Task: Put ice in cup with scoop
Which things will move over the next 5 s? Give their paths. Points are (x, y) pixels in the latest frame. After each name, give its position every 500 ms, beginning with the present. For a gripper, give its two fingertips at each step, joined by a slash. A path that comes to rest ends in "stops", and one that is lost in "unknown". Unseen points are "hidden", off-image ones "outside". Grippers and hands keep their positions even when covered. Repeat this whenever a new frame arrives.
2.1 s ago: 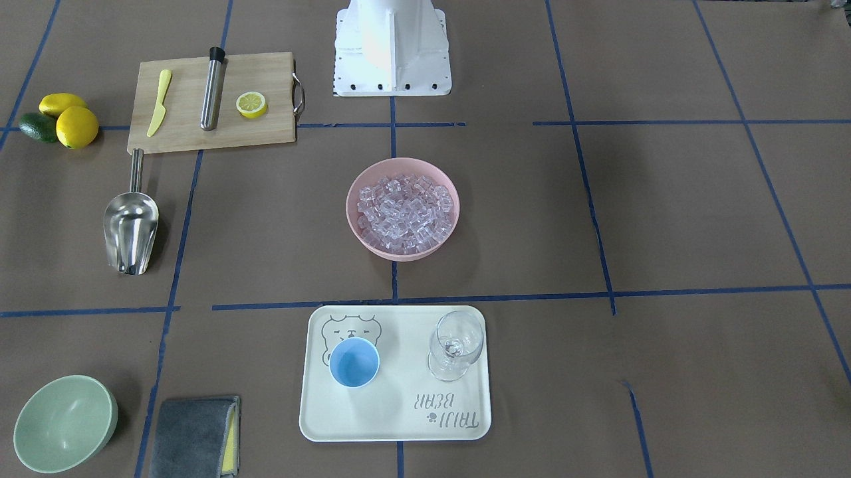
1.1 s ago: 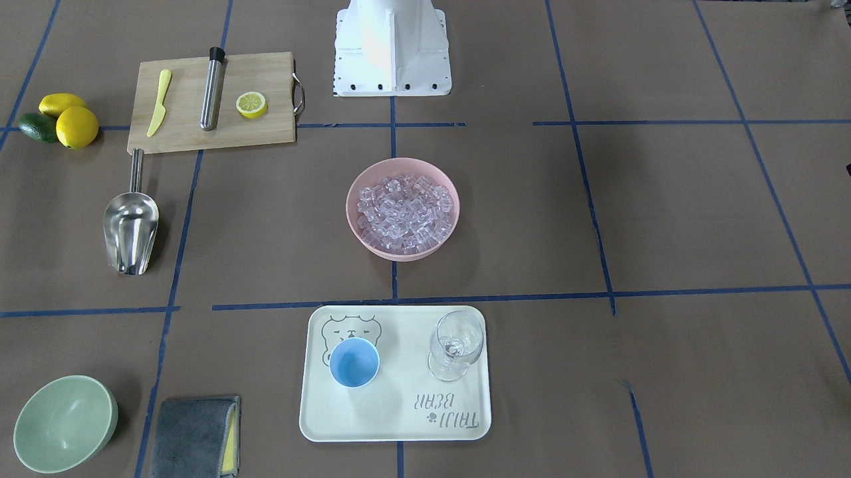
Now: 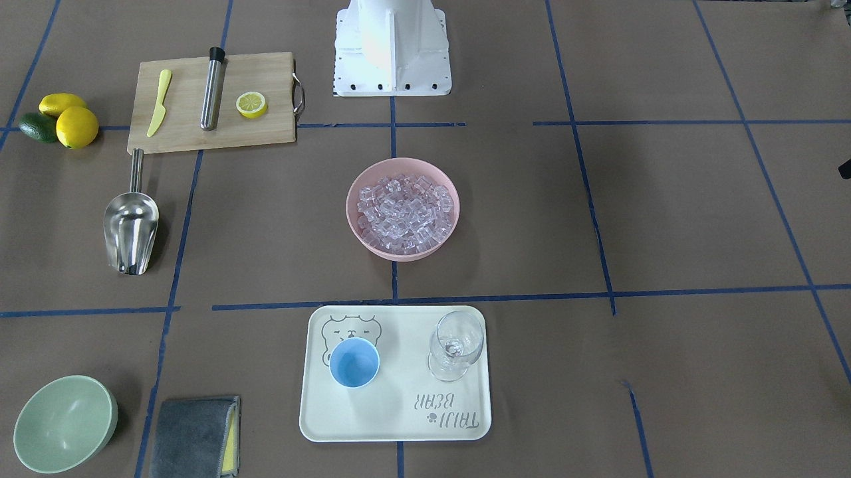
metal scoop: (132, 223) (132, 223) (132, 223) (132, 223) (132, 223) (133, 222) (140, 218) (147, 214) (159, 207) (214, 175) (272, 168)
robot's left gripper: outside/(821, 171) (791, 201)/(743, 173) (655, 206)/(626, 162) (548, 209)/(533, 164) (527, 213)/(512, 169) (527, 214)/(512, 171) (530, 214)/(515, 171) (531, 215)/(515, 172) (531, 218)/(515, 175) (507, 220)/(493, 178) (485, 231)/(471, 190)
robot's right gripper: outside outside outside (73, 198)/(26, 211) (135, 175)/(92, 183) (162, 166)/(117, 171) (167, 172)/(126, 175) (153, 180)/(137, 181) (161, 167)/(150, 170) (203, 142)/(193, 147) (258, 129)/(249, 136)

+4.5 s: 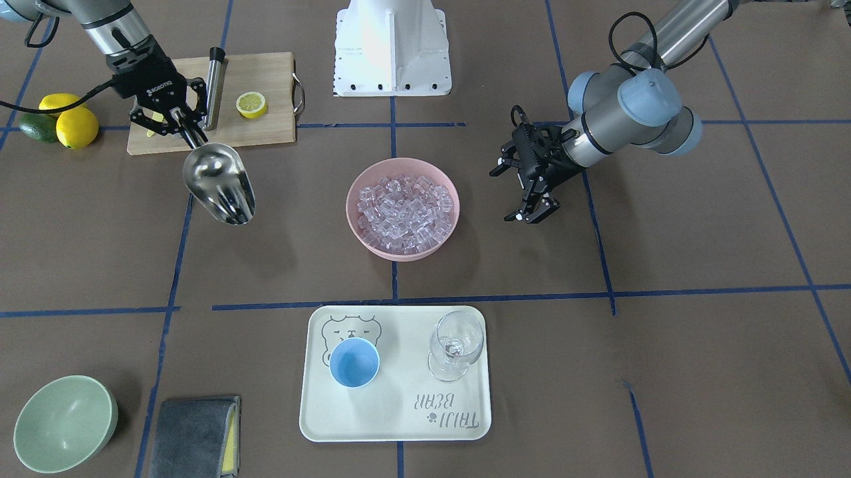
metal scoop: (215, 174) (274, 168) (318, 162) (331, 156) (339, 153) (338, 156) (337, 161) (338, 167) (346, 176) (353, 182) (359, 186)
robot's left gripper: (506, 220)/(493, 179) (484, 231)/(471, 191) (482, 235)/(469, 195) (480, 238)/(467, 198) (476, 237)/(463, 198) (473, 237)/(460, 197) stops
robot's right gripper: (204, 141)/(194, 146) (259, 129)/(250, 136) (303, 126)/(294, 133) (302, 119)/(293, 126) (286, 112)/(279, 120) (287, 120)/(281, 128) (286, 122)/(280, 130) (293, 128)/(288, 137) (307, 138)/(301, 146) (319, 141)/(313, 149) (323, 151)/(318, 160)

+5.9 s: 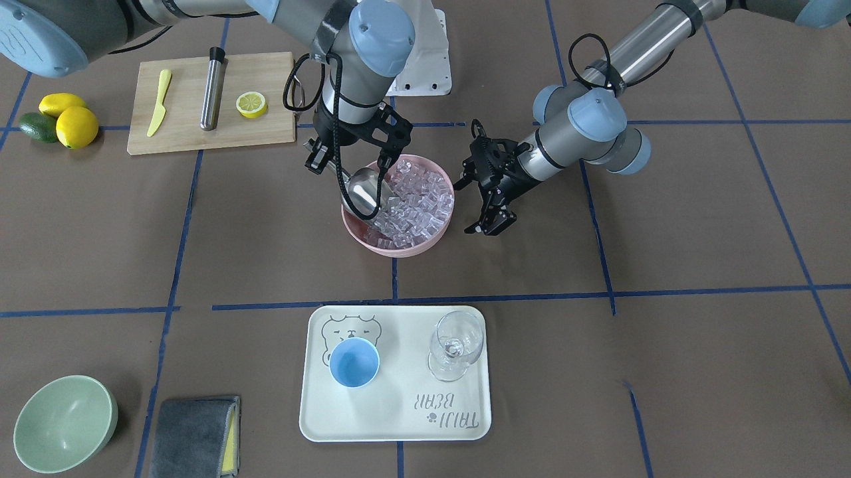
metal scoop: (364, 190) (366, 197) (368, 197) (380, 197) (387, 197) (389, 197) (388, 195) (389, 193) (393, 192) (397, 191) (402, 189)
pink bowl of ice: (398, 206) (396, 205) (398, 204) (409, 206) (415, 208) (416, 210) (417, 211) (419, 211) (421, 212) (424, 212) (429, 212)
robot's left gripper: (466, 232)/(455, 192) (466, 232)/(454, 192) (466, 232)/(454, 192) (465, 231)/(453, 191) (465, 230)/(453, 191) (467, 232)/(455, 192) (470, 233)/(459, 192) (471, 233)/(459, 193) (471, 233)/(459, 192) (477, 231)/(465, 190) (492, 223)/(481, 182)
robot's right gripper: (320, 162)/(315, 171) (316, 169)/(311, 177) (317, 168)/(312, 177) (335, 170)/(330, 178) (347, 169)/(342, 178) (353, 170)/(348, 179) (350, 169)/(344, 178) (355, 167)/(350, 176) (360, 168)/(355, 177) stops

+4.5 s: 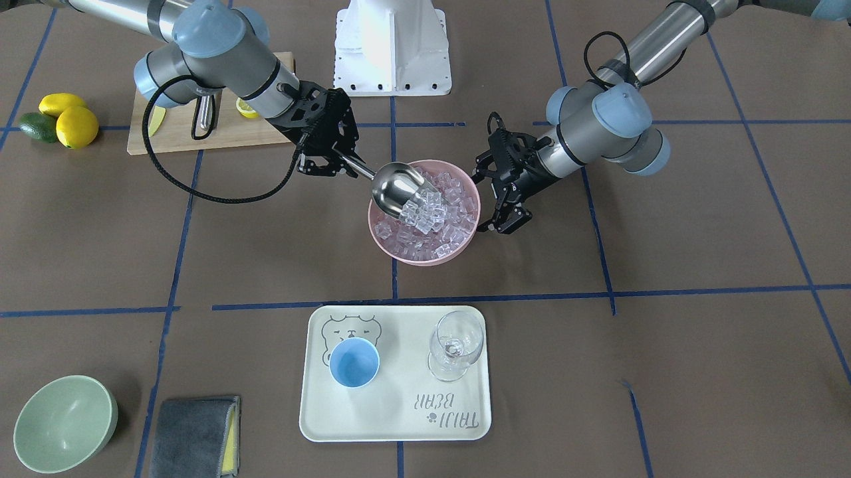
metal scoop: (398, 191) (402, 189) (405, 186) (389, 208) (373, 229) (352, 253) (328, 278) (308, 296) (306, 287) (305, 279) (306, 274)
robot's left gripper: (477, 230)/(466, 190) (492, 223)/(481, 182) (494, 224)/(483, 182) (505, 231)/(492, 189) (538, 239)/(522, 197) (552, 241)/(535, 198) stops
robot's right gripper: (362, 165)/(356, 175) (362, 162)/(356, 171) (366, 158)/(360, 168) (366, 156)/(360, 165) (347, 182)/(339, 192) (319, 227)/(309, 235) (305, 246)/(294, 252) (293, 240)/(281, 246) (289, 225)/(277, 231) (288, 221)/(276, 227) (287, 217)/(274, 223)

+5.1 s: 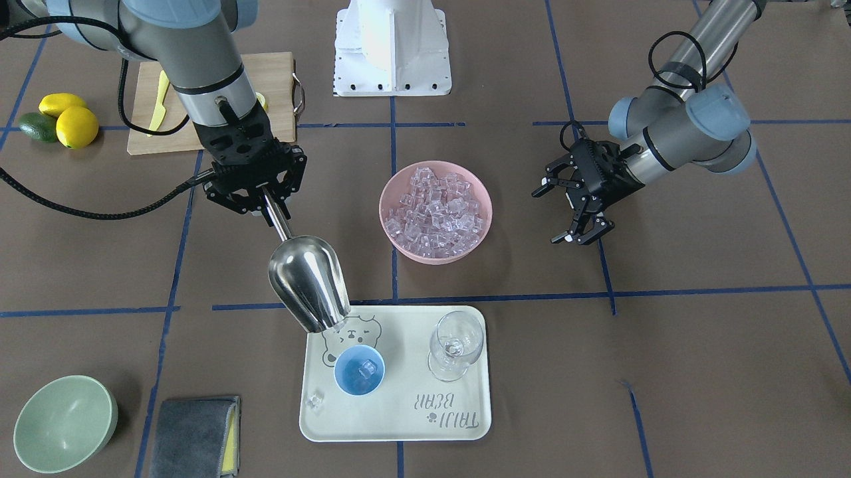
metal scoop: (306, 274) (251, 268) (195, 262) (140, 257) (87, 243) (89, 234) (108, 227) (123, 222) (129, 220) (134, 219) (136, 219)
robot's left gripper: (552, 241)/(535, 199) (551, 241)/(534, 199) (550, 240)/(533, 198) (562, 246)/(543, 203) (604, 256)/(579, 214) (637, 256)/(609, 216) (653, 254)/(624, 215) (669, 256)/(637, 218) (674, 257)/(641, 220) (698, 263)/(661, 227) (772, 274)/(725, 246)
robot's right gripper: (286, 217)/(274, 223) (281, 214)/(268, 220) (236, 200)/(222, 205) (158, 200)/(144, 202) (99, 189)/(87, 190) (118, 183)/(106, 183) (143, 184)/(132, 184) (154, 182)/(144, 181) (167, 178)/(136, 177) (182, 165)/(137, 166) (163, 167)/(115, 168)

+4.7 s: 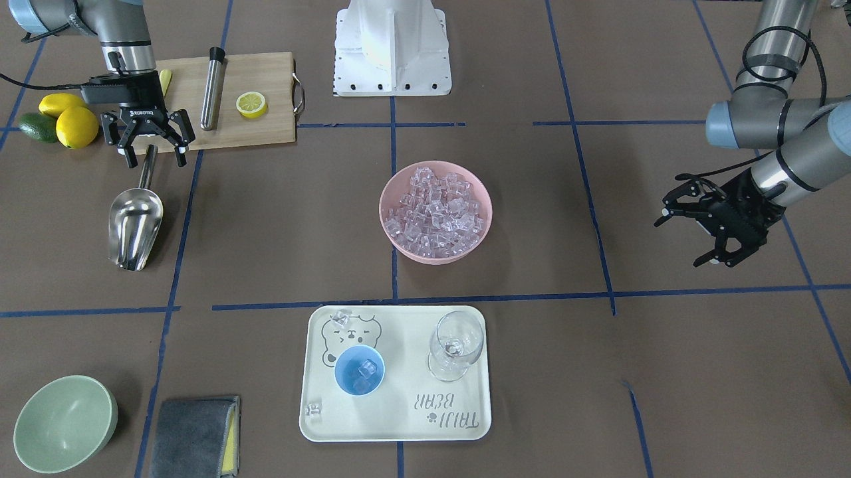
robot's left gripper: (716, 267)/(677, 233) (806, 273)/(755, 249) outside outside outside outside outside outside outside outside outside
robot's right gripper: (181, 162)/(135, 163) (151, 170)/(101, 172) (88, 182)/(32, 186) outside outside outside outside stops

